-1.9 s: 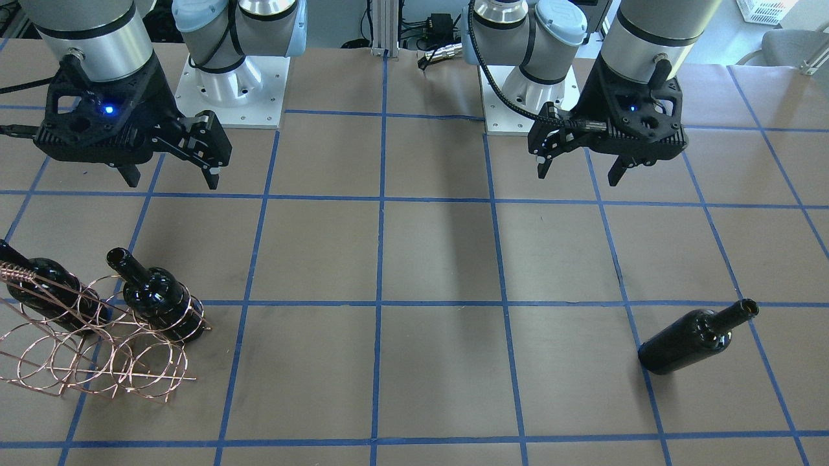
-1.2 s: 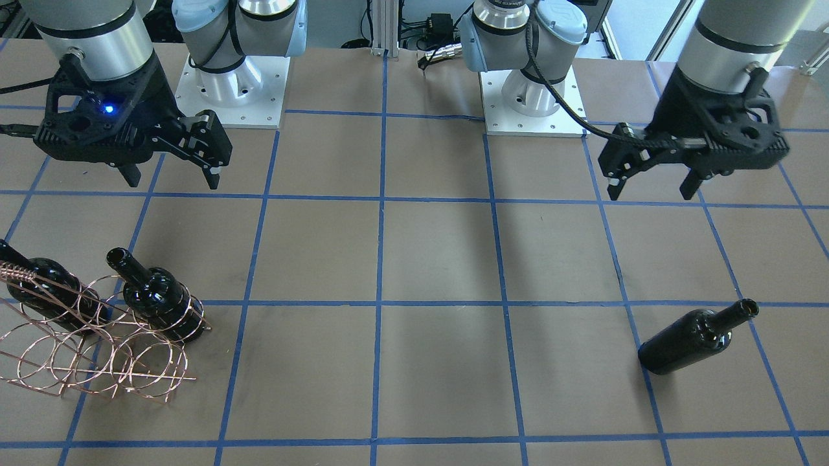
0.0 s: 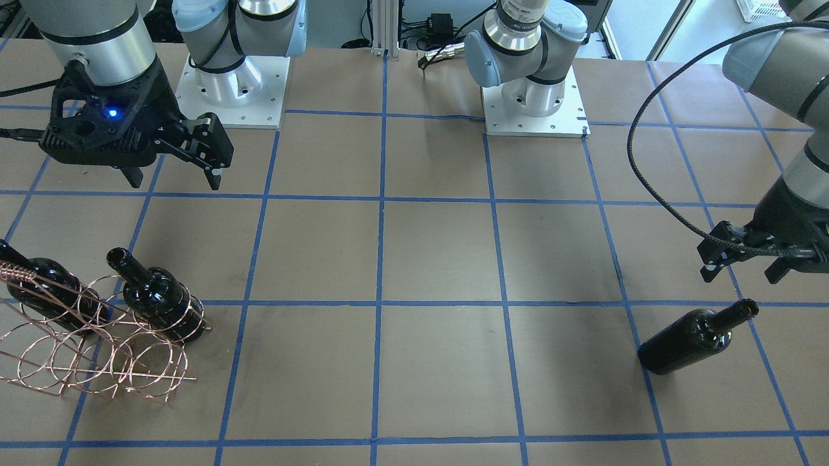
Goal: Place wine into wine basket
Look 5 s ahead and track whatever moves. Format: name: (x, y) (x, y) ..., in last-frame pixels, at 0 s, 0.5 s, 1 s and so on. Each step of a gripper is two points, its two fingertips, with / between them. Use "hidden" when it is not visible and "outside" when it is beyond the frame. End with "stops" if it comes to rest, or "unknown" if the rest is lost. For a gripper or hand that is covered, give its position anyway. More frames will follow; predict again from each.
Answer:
dark wine bottle: (692, 339) (692, 339) (692, 339) (692, 339) (692, 339) (692, 339) (692, 338) (650, 326) (570, 296) (476, 254) (409, 223)
robot's left gripper: (765, 279)/(705, 278) (755, 306)/(699, 302) (753, 317)/(702, 312) (756, 323)/(706, 318) (750, 325)/(711, 321) (745, 326)/(715, 323) (740, 325)/(720, 323) (721, 312)/(700, 310) (588, 275)/(566, 276) (467, 212)/(447, 216) (425, 195)/(406, 200)

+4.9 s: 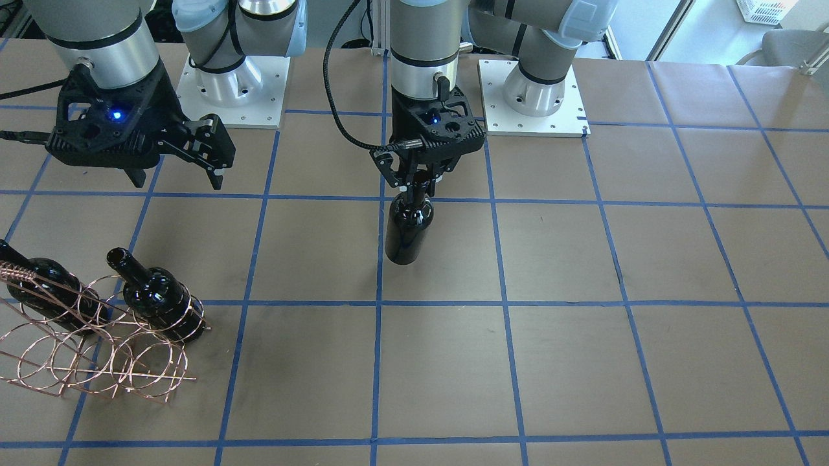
robot's left gripper: (428, 196)/(409, 201) (423, 195)/(406, 201) (419, 195)/(401, 201) (419, 196)/(402, 202) (417, 195)/(400, 202) (416, 193)/(398, 200) (433, 185)/(383, 202) (521, 198)/(458, 208) (621, 187)/(553, 182) (658, 177)/(590, 167) (663, 176)/(596, 163)
robot's right gripper: (216, 184)/(144, 181) (216, 185)/(145, 182) (216, 184)/(145, 181) (217, 180)/(146, 177) (217, 179)/(145, 176) (216, 180)/(144, 176) (214, 181)/(143, 177) (212, 180)/(139, 176) (260, 171)/(191, 165) (361, 139)/(297, 135) (407, 138)/(350, 132)

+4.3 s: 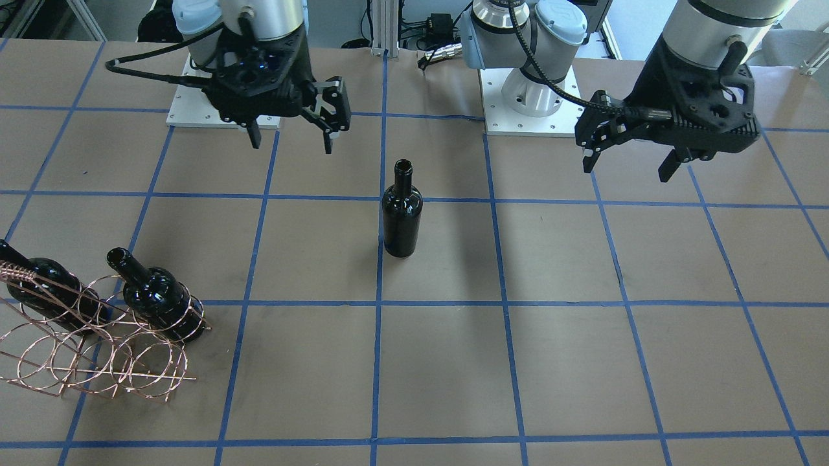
robot's left gripper: (654, 178)/(585, 169) (663, 177)/(596, 165) (663, 173)/(596, 159) (659, 167)/(592, 153) stops
robot's right gripper: (327, 152)/(262, 146) (394, 136)/(334, 131) (419, 145)/(363, 140) (434, 159)/(380, 155) (427, 165)/(379, 161) (430, 173)/(384, 170) (430, 181)/(390, 178) (429, 181)/(391, 179) (423, 184)/(392, 182) (422, 184)/(390, 183) (416, 184)/(393, 183)

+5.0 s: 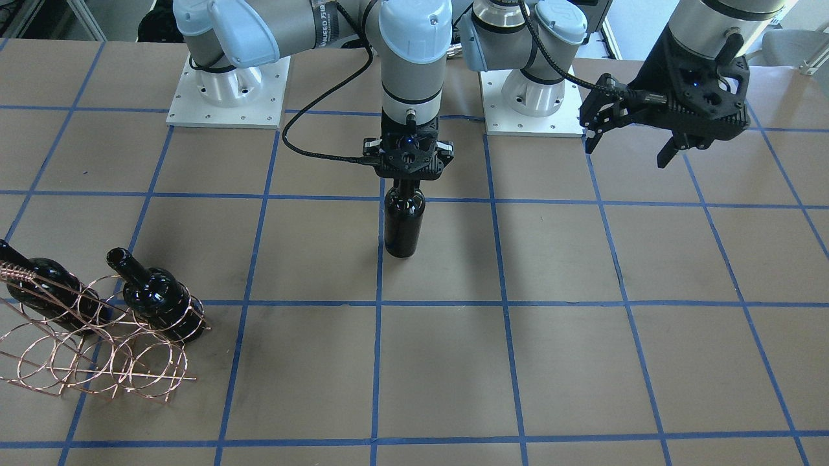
dark wine bottle: (403, 216) (386, 219) (365, 221) (271, 212) (176, 203) (83, 194) (75, 219) (67, 243) (65, 258) (69, 264) (73, 269)
robot's right gripper: (417, 184)/(393, 183) (411, 185)/(393, 184) (374, 185)/(354, 185) (282, 185)/(259, 186) (168, 165)/(144, 165) (70, 147)/(42, 148) (45, 168)/(15, 171) (39, 192)/(9, 196) (43, 216)/(14, 221) (44, 219)/(16, 224) (49, 225)/(22, 231)

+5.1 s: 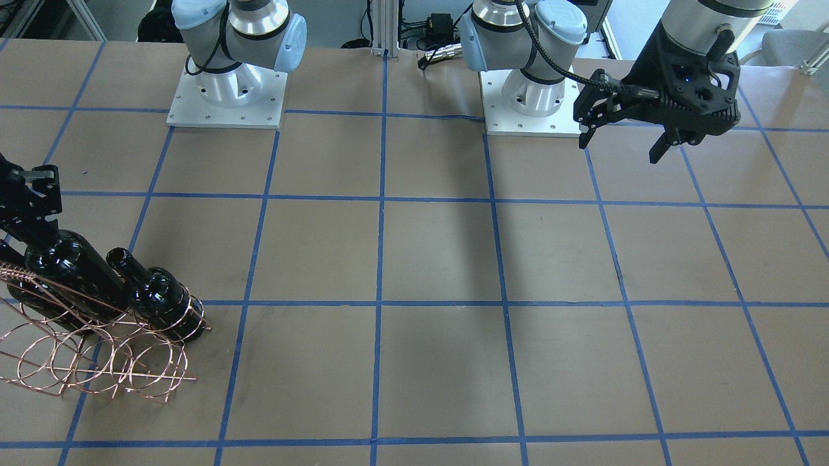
dark wine bottle: (74, 271) (78, 275) (83, 279) (85, 281) (89, 284) (94, 288) (98, 290) stops
robot's right gripper: (50, 226)/(23, 232) (55, 235)/(28, 241) (60, 243)/(34, 250) (66, 247)/(40, 254) (70, 249)/(45, 256) (72, 255)/(48, 262) (75, 258)/(51, 266) (82, 258)/(59, 265) (85, 250)/(41, 263) (64, 208)/outside (87, 168)/(9, 170)

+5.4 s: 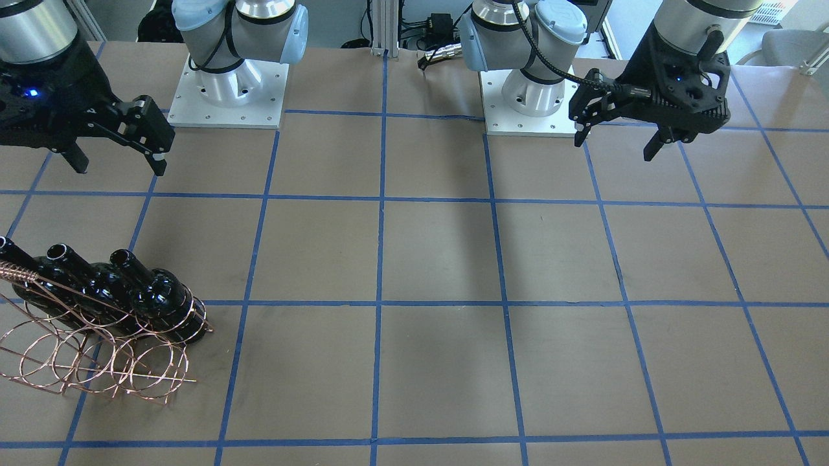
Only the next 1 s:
robot's right gripper: (156, 169)/(82, 166) (179, 161)/(105, 155) (201, 160)/(129, 155)

